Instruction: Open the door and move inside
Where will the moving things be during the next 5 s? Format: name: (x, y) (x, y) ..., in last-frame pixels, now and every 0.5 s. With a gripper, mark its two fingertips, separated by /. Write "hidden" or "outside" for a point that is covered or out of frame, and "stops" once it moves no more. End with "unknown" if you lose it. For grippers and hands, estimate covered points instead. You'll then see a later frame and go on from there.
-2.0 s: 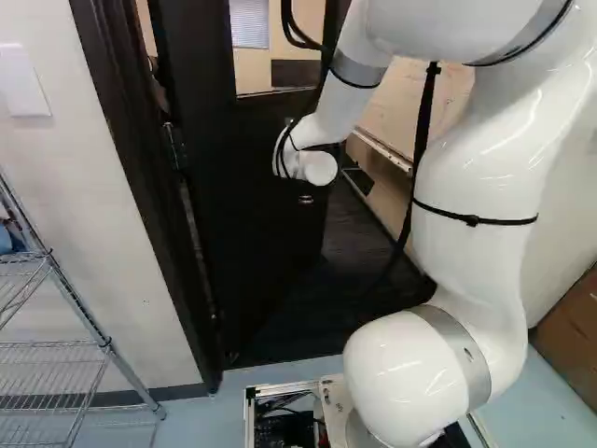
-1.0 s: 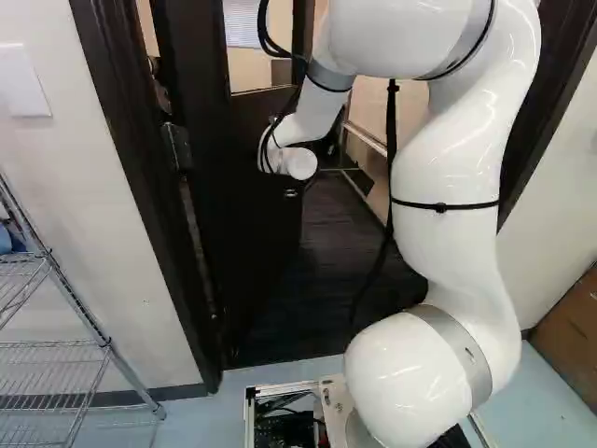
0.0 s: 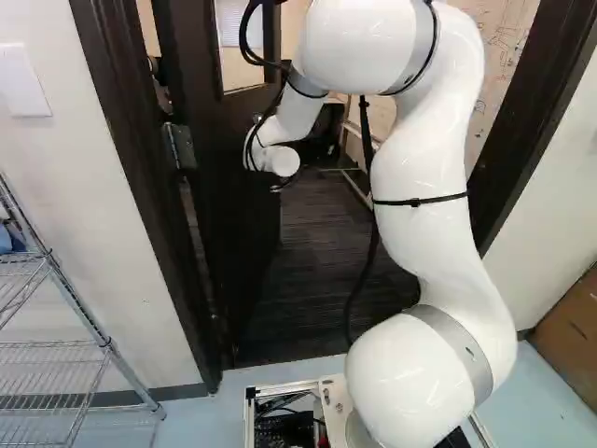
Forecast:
dark door with window: (229, 163) (223, 162) (215, 161) (208, 161) (203, 161) (196, 161) stops
robot's right gripper: (252, 152)/(283, 155) (244, 151)/(275, 154) (235, 151)/(266, 152) (226, 151)/(257, 150) (219, 152)/(250, 149) (212, 152)/(244, 149) (213, 152)/(245, 149) (223, 152)/(254, 149) (235, 151)/(266, 149) (248, 151)/(278, 149) (259, 151)/(289, 149)

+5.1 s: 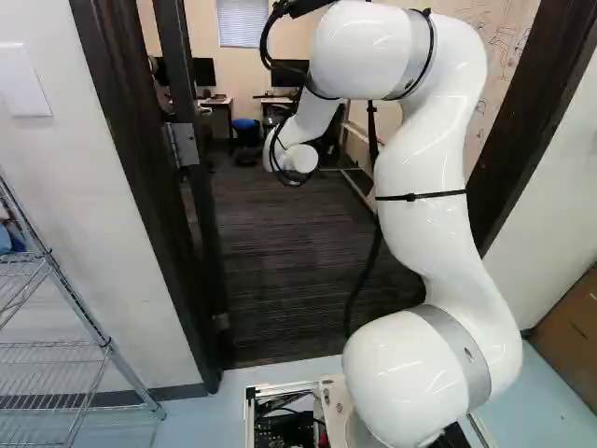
robot's right gripper: (261, 151)/(291, 149) (271, 151)/(300, 148) (279, 152)/(308, 148) (287, 154)/(315, 149) (294, 158)/(323, 152) (295, 160)/(325, 153) (296, 162)/(327, 156) (297, 168)/(331, 163) (301, 179)/(337, 176) (305, 191)/(344, 189) (308, 200)/(348, 198)

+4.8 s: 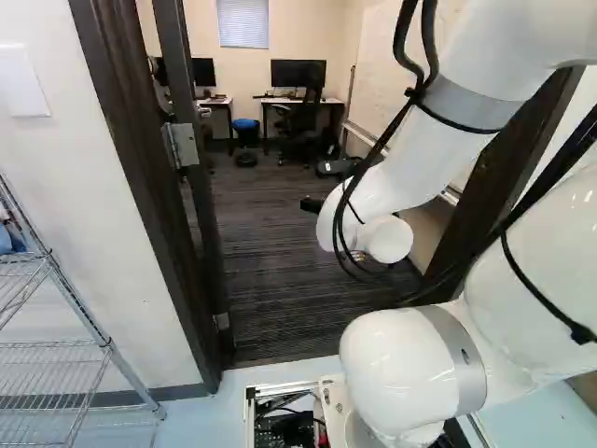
dark door with window: (192, 161) (192, 161) (192, 161) (190, 165) (185, 173) (171, 183) (153, 194) (137, 206) (121, 215) (110, 224) (99, 232)

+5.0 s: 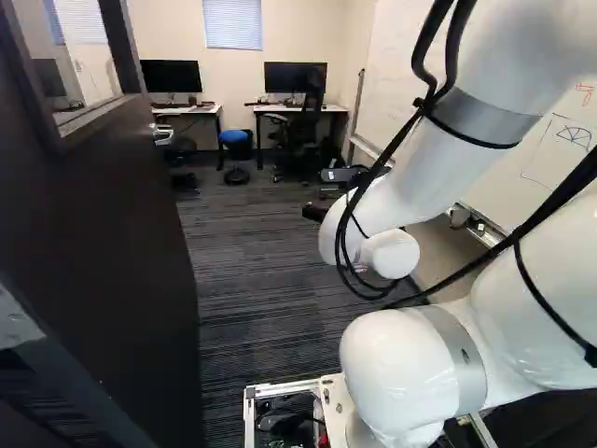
dark door with window: (99, 232) (89, 242) (82, 249) (76, 258) (69, 267) (62, 279) (55, 297) (49, 325) (43, 363) (33, 407) (8, 441)

